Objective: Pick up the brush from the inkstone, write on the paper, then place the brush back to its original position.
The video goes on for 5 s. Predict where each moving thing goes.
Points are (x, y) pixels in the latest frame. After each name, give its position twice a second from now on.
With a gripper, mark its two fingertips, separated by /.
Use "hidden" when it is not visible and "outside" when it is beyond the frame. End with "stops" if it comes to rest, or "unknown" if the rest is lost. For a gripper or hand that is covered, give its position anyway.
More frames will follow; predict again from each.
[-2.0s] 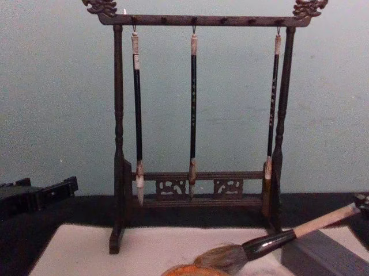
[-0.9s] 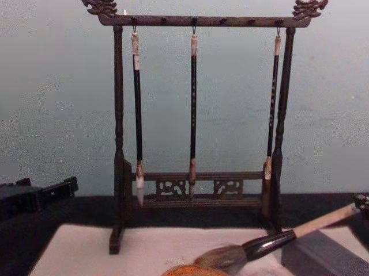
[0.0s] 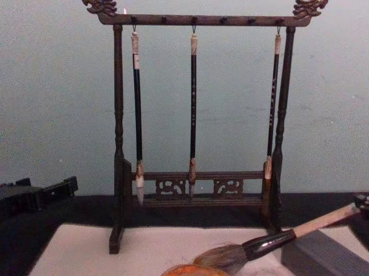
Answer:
right gripper: (363, 211)/(356, 200) (368, 200)/(362, 186) (368, 191)/(368, 175) (366, 194)/(368, 184) (364, 197)/(368, 191) outside outside outside (368, 209)/(367, 191) (368, 208)/(358, 190) (368, 205)/(352, 188)

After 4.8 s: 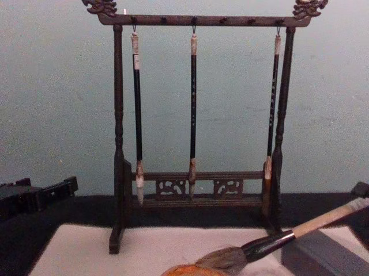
large calligraphy brush with wooden handle: (280, 240) (280, 240) (280, 239) (280, 239) (280, 239) (280, 239) (280, 238) (281, 237) (282, 235) (286, 225) (288, 211)
right gripper: (368, 207)/(353, 189) (368, 203)/(350, 186) (368, 201)/(348, 185) (368, 199)/(347, 184) (368, 196)/(346, 182) (366, 194)/(347, 185) (357, 195)/(351, 196) (353, 194)/(355, 201) (355, 192)/(357, 199) (361, 184)/(363, 191) (367, 165)/(368, 173)

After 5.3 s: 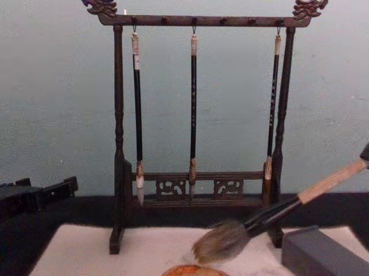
large calligraphy brush with wooden handle: (283, 209) (264, 227) (229, 249) (204, 268) (223, 272) (242, 275) (232, 260) (221, 245) (208, 269) (234, 275) (272, 270)
right gripper: (364, 153)/(366, 161) (341, 151)/(345, 158) (298, 167)/(303, 173) (269, 183)/(274, 188) (289, 196)/(294, 200) (310, 208)/(314, 213) (303, 184)/(307, 189) (295, 160)/(300, 166) (270, 194)/(275, 199) (300, 208)/(305, 212) (343, 192)/(347, 198)

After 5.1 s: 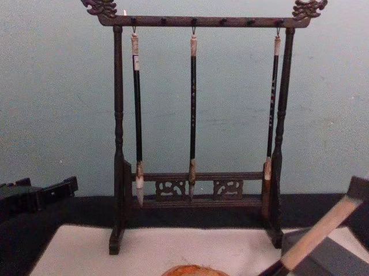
large calligraphy brush with wooden handle: (280, 269) (253, 228) (250, 252) (247, 275) (270, 257) (267, 217) (264, 201) (266, 204) (269, 208) (271, 218) (273, 230)
right gripper: (352, 187)/(356, 194) (333, 143)/(337, 151) (323, 175)/(328, 181) (314, 207)/(318, 212) (342, 180)/(346, 186) (349, 141)/(353, 150) (347, 131)/(351, 140) (345, 141)/(348, 150) (345, 148)/(348, 157) (345, 161)/(348, 169) (346, 175)/(349, 182)

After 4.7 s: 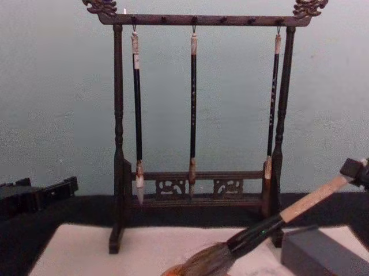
large calligraphy brush with wooden handle: (272, 224) (273, 234) (272, 242) (270, 248) (269, 247) (270, 248) (276, 252) (281, 258) (281, 261) stops
right gripper: (345, 167)/(348, 175) (346, 180)/(350, 187) (346, 190)/(349, 196) (345, 199)/(349, 205) (356, 210)/(347, 202) (367, 214)/(341, 196) (368, 212)/(345, 191) (368, 214)/(355, 192) outside outside outside

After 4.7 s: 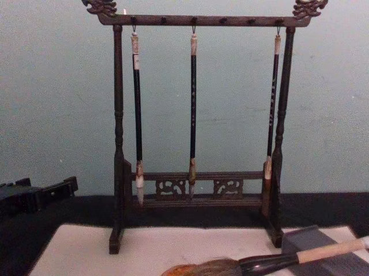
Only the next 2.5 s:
right gripper: outside outside outside (333, 200)/(368, 169) (328, 205)/(365, 173) (325, 209)/(363, 175)

